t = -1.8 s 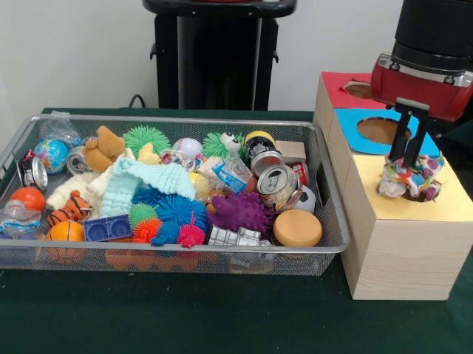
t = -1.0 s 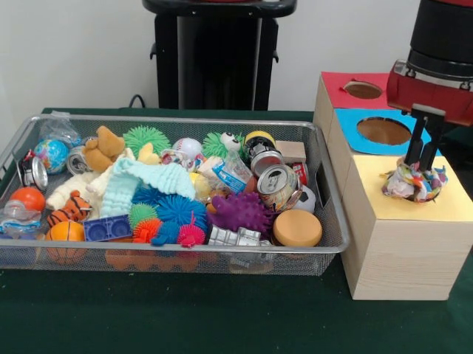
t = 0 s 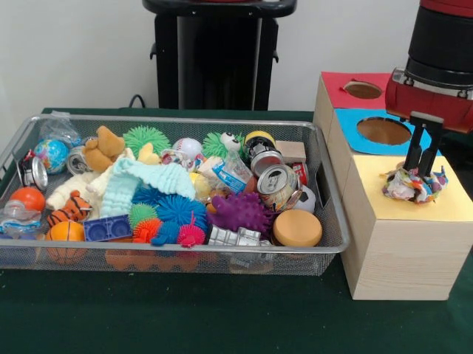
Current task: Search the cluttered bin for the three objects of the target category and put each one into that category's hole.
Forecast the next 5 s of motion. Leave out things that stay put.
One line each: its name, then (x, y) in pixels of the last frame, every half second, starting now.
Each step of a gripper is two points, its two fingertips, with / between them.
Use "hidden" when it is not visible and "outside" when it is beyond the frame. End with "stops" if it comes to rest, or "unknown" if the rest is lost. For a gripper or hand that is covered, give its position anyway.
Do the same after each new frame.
crumpled colorful paper: (415, 184) (415, 188) (415, 190) (413, 195) hidden hidden hidden hidden hidden hidden hidden
gripper: (410, 172)/(410, 172) (408, 178)/(408, 178) (408, 182)/(408, 182) (406, 188)/(406, 188) (399, 206)/(399, 206) (389, 219)/(389, 219) (389, 219)/(389, 219) (398, 222)/(388, 219) (411, 224)/(386, 218) (411, 224)/(386, 218) (397, 220)/(397, 220)

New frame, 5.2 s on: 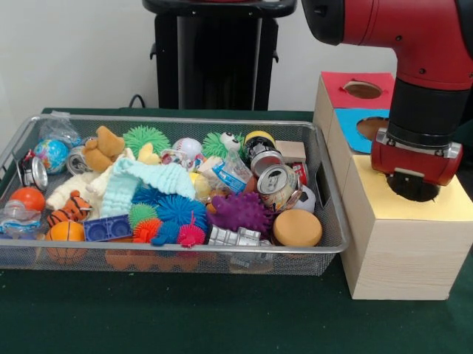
gripper: (397, 220)/(397, 220) (399, 217)/(399, 217) (414, 193)/(414, 193) (426, 182)/(426, 182) (442, 185)/(407, 178) (443, 181)/(409, 174) (414, 161)/(377, 154) (376, 151)/(340, 144) (329, 124)/(294, 118) (257, 77)/(230, 74) (249, 62)/(222, 58)

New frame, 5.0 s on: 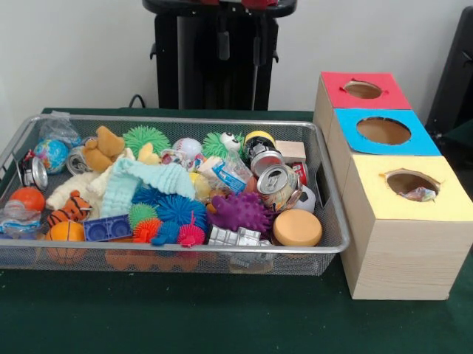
gripper: (252, 66)/(225, 61) (261, 111)/(234, 108) (259, 121)/(233, 119) (246, 115)/(219, 114) (227, 114)/(201, 113) (234, 125)/(210, 126) (243, 134)/(221, 137) (240, 135)/(218, 138) (228, 129)/(203, 132) (234, 136)/(210, 139) (236, 142)/(213, 145)

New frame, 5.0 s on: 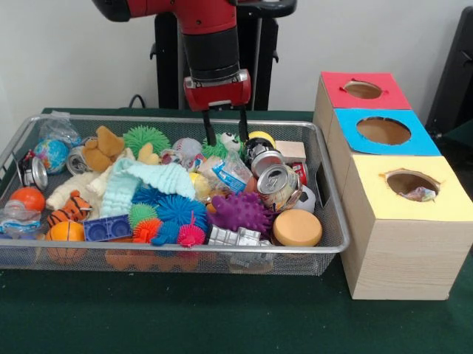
gripper: (238, 142)/(215, 146) (203, 138)/(179, 140) (166, 131)/(142, 131) (169, 136)/(145, 137) (179, 141)/(156, 143) (185, 147)/(162, 149) (182, 156)/(159, 158) stops

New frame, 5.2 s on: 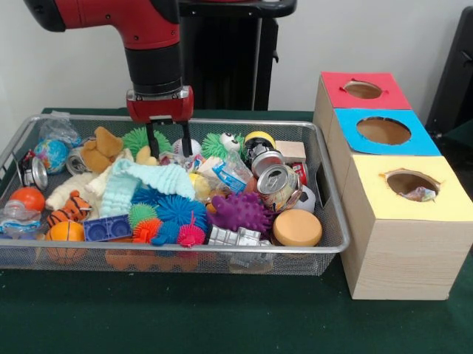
gripper: (182, 157)/(159, 159) (185, 158)/(161, 159) (180, 159)/(169, 159) (181, 159)/(181, 159) (174, 145)/(174, 145) (147, 118)/(147, 118) (163, 116)/(149, 116) (178, 120)/(151, 121) (194, 133)/(169, 135) (199, 137)/(175, 140) (200, 142)/(176, 144)

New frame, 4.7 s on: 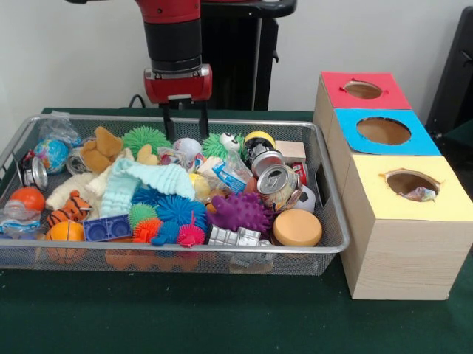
crumpled colorful paper: (180, 164) (180, 164) (180, 164) (181, 164) (182, 165) (183, 167) (183, 170) (179, 170) (173, 162) (156, 125) (168, 98)
gripper: (199, 139)/(174, 142) (200, 143)/(175, 145) (188, 146)/(163, 147) (180, 152)/(155, 153) (185, 158)/(161, 159) (184, 161)/(160, 162) (190, 172)/(166, 173) (170, 175)/(170, 175) (161, 164)/(161, 164) (134, 115)/(134, 115) (147, 83)/(147, 83)

